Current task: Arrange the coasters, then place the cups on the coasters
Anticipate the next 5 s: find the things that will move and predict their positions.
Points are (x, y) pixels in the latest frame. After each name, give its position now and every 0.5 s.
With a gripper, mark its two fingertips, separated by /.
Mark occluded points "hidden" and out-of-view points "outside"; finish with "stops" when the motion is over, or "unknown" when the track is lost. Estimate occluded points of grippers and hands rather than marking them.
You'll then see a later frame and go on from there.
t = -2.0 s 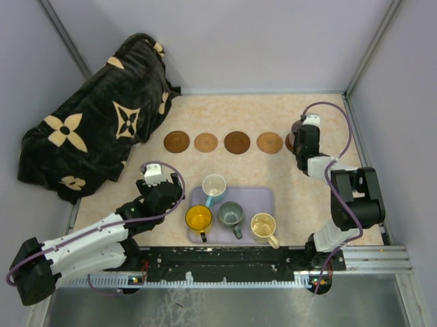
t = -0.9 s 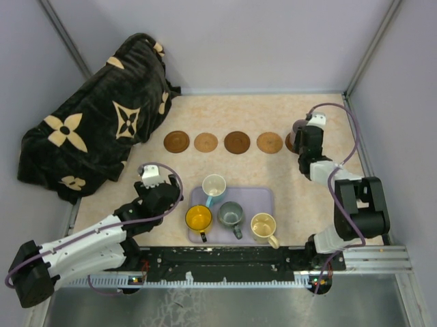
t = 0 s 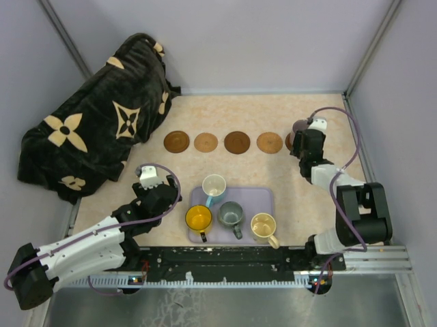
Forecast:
cream mug: (264, 228) (264, 228) (264, 228) (264, 228) (264, 228) (263, 229) (261, 229) (263, 228) (264, 225) (264, 219) (263, 211)
robot's right gripper: (297, 146)/(310, 148) (292, 136)/(316, 143) (283, 143)/(304, 146) (263, 190)/(284, 187) (257, 225)/(279, 219) (263, 236)/(283, 229) (258, 238)/(274, 232) (260, 237)/(280, 230) (262, 239)/(278, 233) (263, 236)/(275, 232) (266, 232)/(275, 230)

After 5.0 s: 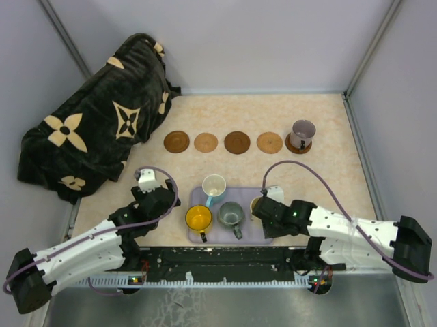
cream mug: (263, 211) (262, 208) (263, 206) (261, 191) (258, 176) (262, 160) (267, 147) (272, 134) stops
robot's right gripper: (266, 232)/(275, 230) (266, 227)/(276, 225) (266, 223)/(271, 222) (266, 220)/(269, 219) (262, 196)/(265, 195) (269, 165)/(272, 164) (270, 152)/(273, 152) (272, 148)/(275, 147) (271, 146)/(274, 146) (271, 146)/(274, 146) (272, 151)/(274, 150)

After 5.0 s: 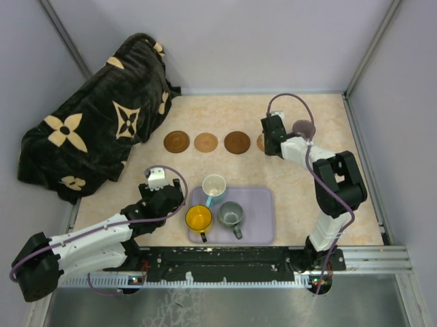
robot's left gripper: (158, 194)/(180, 190) (158, 194)/(180, 190) (158, 194)/(180, 190) (159, 192)/(181, 189) (174, 186)/(197, 188) (189, 185)/(210, 192) (192, 190)/(212, 197) (187, 191)/(207, 197) (182, 193)/(203, 198) stops
robot's right gripper: (272, 151)/(274, 150) (271, 150)/(275, 150) (269, 150)/(278, 150) (268, 141)/(283, 142) (271, 145)/(287, 147) (274, 156)/(286, 157) (245, 184)/(257, 182) (232, 224)/(245, 218) (233, 232)/(243, 228) (235, 233)/(243, 230) (235, 231)/(238, 229)

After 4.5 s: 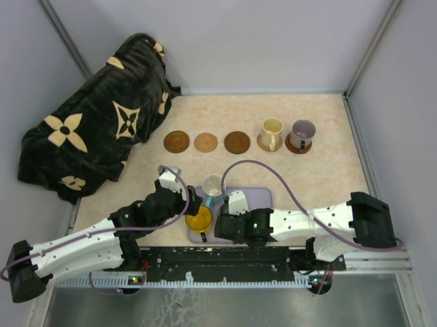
grey-green mug: (231, 217) (235, 213) (239, 209) (245, 188) (247, 152) (238, 138) stops
robot's left gripper: (181, 194)/(202, 198) (180, 194)/(201, 198) (179, 195)/(200, 199) (178, 195)/(199, 198) (175, 193)/(196, 195) (170, 192)/(192, 192) stops
robot's right gripper: (235, 233)/(243, 230) (235, 231)/(238, 229) (239, 229)/(243, 228) (252, 203)/(255, 202) (245, 166)/(249, 165) (235, 146)/(239, 146) (236, 140)/(239, 140) (236, 142)/(239, 142) (237, 144)/(241, 143) (237, 144)/(240, 144) (233, 143)/(242, 143)

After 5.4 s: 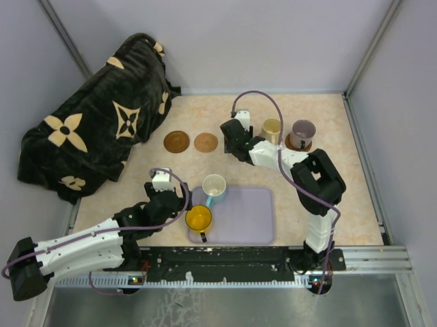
light blue mug: (214, 189) (214, 189) (214, 189) (214, 189) (214, 188) (213, 188) (213, 179) (212, 156) (201, 130) stops
robot's left gripper: (168, 192)/(191, 192) (184, 187)/(205, 193) (198, 192)/(210, 197) (202, 195)/(215, 200) (202, 198)/(214, 202) (208, 199)/(212, 200) (207, 197)/(209, 198) (209, 167)/(211, 168) (198, 140)/(200, 140) (203, 140)/(205, 140) (203, 141)/(205, 141)
robot's right gripper: (230, 146)/(243, 145) (239, 138)/(255, 138) (256, 141)/(273, 143) (263, 149)/(281, 152) (264, 153)/(282, 155) (263, 155)/(281, 157) (263, 157)/(281, 159) (270, 166)/(288, 168) (274, 173)/(292, 175) (274, 175)/(292, 178) (273, 176)/(291, 179)

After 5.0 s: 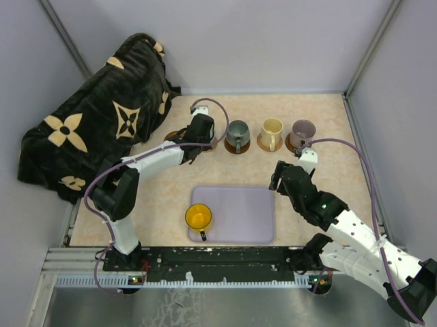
robot's left gripper: (203, 141)/(205, 141) (202, 142)/(204, 142) (202, 142)/(204, 142) (201, 143)/(203, 143) (198, 143)/(206, 142) (193, 143)/(209, 141) (177, 144)/(196, 142) (179, 196)/(199, 198) (186, 224)/(205, 230) (188, 236)/(209, 242) (187, 233)/(204, 234)
robot's right gripper: (273, 176)/(291, 179) (273, 177)/(291, 180) (272, 177)/(290, 180) (271, 178)/(289, 181) (270, 178)/(288, 181) (270, 179)/(287, 182) (269, 178)/(286, 181) (266, 180)/(285, 183) (260, 178)/(279, 180) (258, 177)/(276, 180) (257, 180)/(275, 182)

